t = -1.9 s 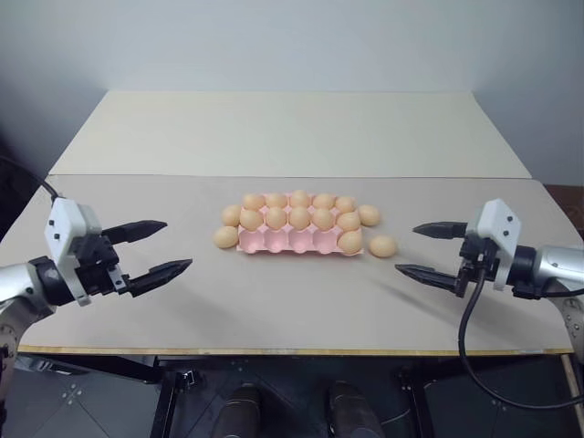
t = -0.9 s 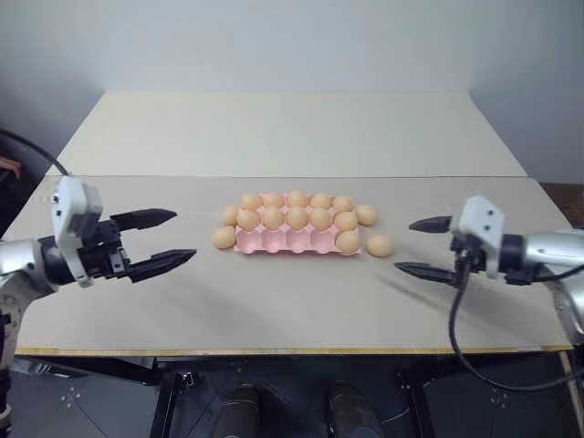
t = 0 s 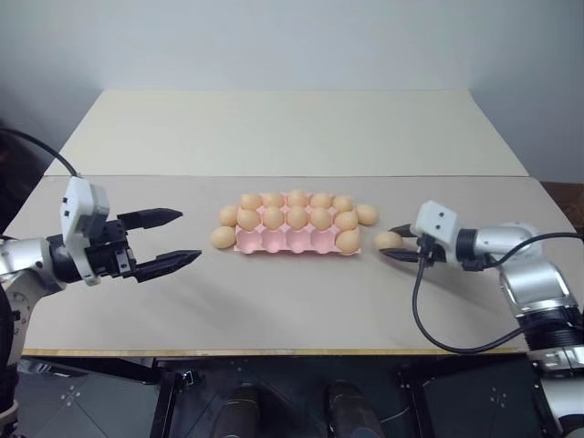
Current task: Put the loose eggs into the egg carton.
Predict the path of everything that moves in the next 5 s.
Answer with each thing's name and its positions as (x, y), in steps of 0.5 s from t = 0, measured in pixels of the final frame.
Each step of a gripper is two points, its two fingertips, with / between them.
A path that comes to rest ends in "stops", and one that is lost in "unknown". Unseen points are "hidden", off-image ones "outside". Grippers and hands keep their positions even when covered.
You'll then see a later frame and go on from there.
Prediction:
brown egg: (389, 242) (329, 225) (322, 240) (321, 239) (320, 239) (319, 239) (316, 239) (313, 238) hidden (320, 239) (318, 239)
brown egg: (366, 214) hidden (366, 214) (363, 214) (363, 213) (363, 206) (363, 188) (362, 171) (299, 211) (294, 234) (293, 238)
brown egg: (224, 237) (224, 237) (222, 236) (220, 237) (219, 237) (218, 238) (215, 238) (212, 239) (214, 238) stops
brown egg: (230, 215) (230, 215) (229, 215) (226, 215) (225, 215) (224, 216) (221, 216) (217, 217) (219, 216) stops
left gripper: (182, 214)/(202, 252) (182, 212)/(203, 249) (182, 213)/(203, 251) (168, 219)/(189, 254) (167, 216)/(188, 251) (170, 212)/(191, 248) (171, 210)/(193, 247) (173, 208)/(195, 245) (177, 210)/(197, 247) (175, 206)/(195, 244) (134, 218)/(157, 252)
right gripper: (389, 231)/(379, 251) (327, 214)/(319, 235) (341, 197)/(325, 234) (406, 214)/(386, 251) (399, 205)/(380, 239) (374, 192)/(359, 222) (368, 177)/(353, 201) (362, 162)/(347, 180) (303, 202)/(291, 224) (316, 186)/(298, 221) (396, 199)/(377, 240)

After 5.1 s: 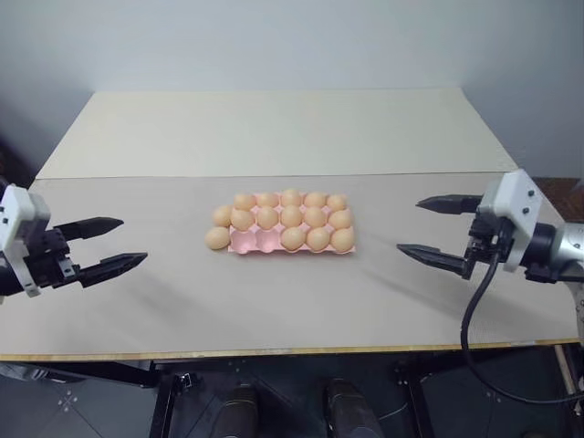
brown egg: (217, 237) (221, 237) (218, 237) (220, 238) (202, 241) (261, 217) (270, 237) (272, 237) stops
left gripper: (124, 222)/(148, 255) (187, 213)/(210, 237) (212, 222)/(229, 246) (219, 227)/(231, 246) (202, 231)/(215, 247) (261, 206)/(276, 225) (258, 206)/(272, 238) (185, 215)/(204, 248) (170, 212)/(192, 241) (202, 194)/(225, 214) (216, 198)/(237, 215)
right gripper: (415, 204)/(396, 245) (405, 196)/(381, 236) (402, 194)/(376, 234) (408, 191)/(380, 230) (410, 192)/(381, 230) (410, 190)/(380, 229) (412, 192)/(381, 229) (406, 193)/(379, 230) stops

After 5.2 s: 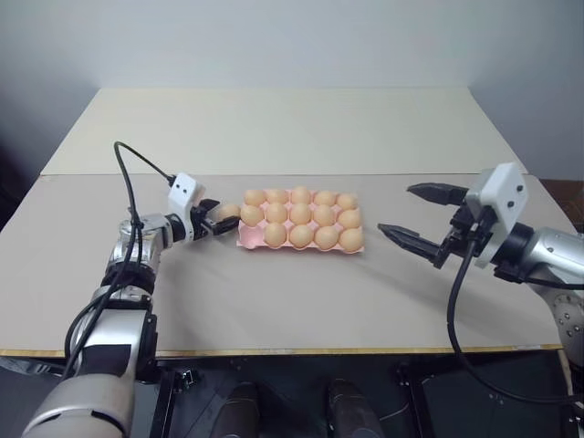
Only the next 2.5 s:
brown egg: (228, 214) (233, 221) (240, 229) (245, 235) stops
left gripper: (220, 202)/(240, 218) (227, 206)/(244, 224) (232, 209)/(249, 232) (224, 208)/(240, 235) (185, 218)/(204, 251) (153, 224)/(175, 262)
right gripper: (406, 189)/(378, 225) (408, 188)/(378, 223) (408, 187)/(377, 223) (410, 189)/(379, 224) (412, 194)/(385, 230) (412, 199)/(389, 236)

